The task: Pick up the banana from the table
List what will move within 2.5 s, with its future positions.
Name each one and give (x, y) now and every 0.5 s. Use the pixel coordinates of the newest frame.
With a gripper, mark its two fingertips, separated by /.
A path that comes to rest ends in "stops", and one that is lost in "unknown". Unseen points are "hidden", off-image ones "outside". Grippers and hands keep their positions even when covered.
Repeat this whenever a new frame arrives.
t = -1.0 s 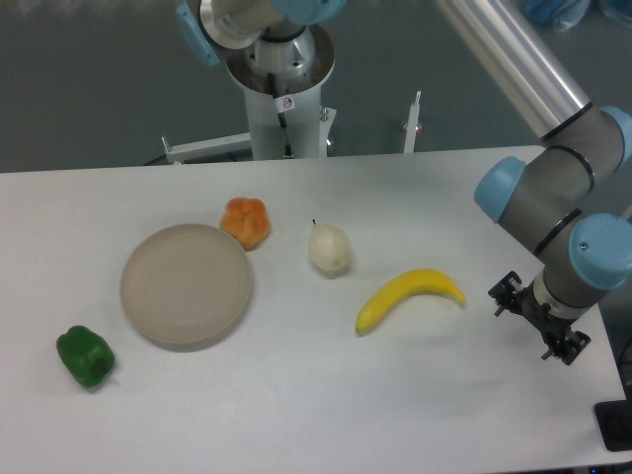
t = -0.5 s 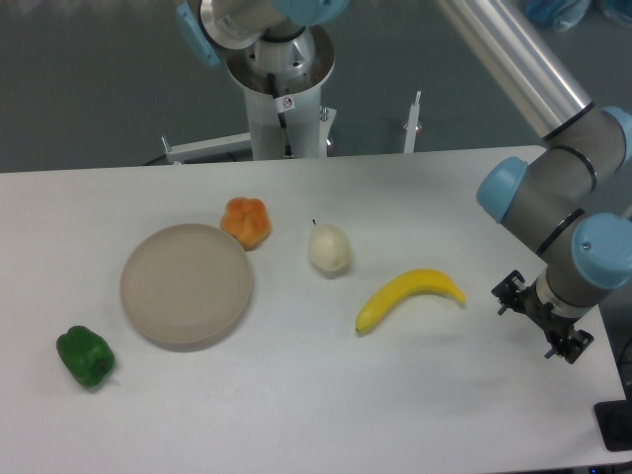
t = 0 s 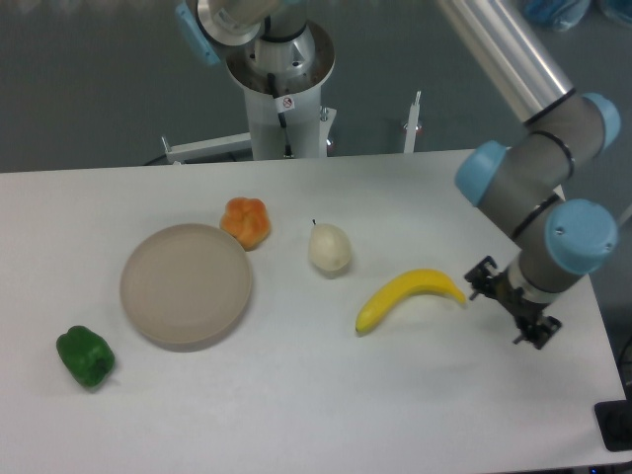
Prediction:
yellow banana: (407, 292) (407, 292) (407, 292) (410, 294) (424, 299) (468, 310)
black robot gripper: (470, 299)/(515, 342) (409, 293)/(448, 338) (370, 293)/(409, 332) (356, 297)/(391, 330) (377, 312)/(398, 331) (419, 325)/(439, 343)

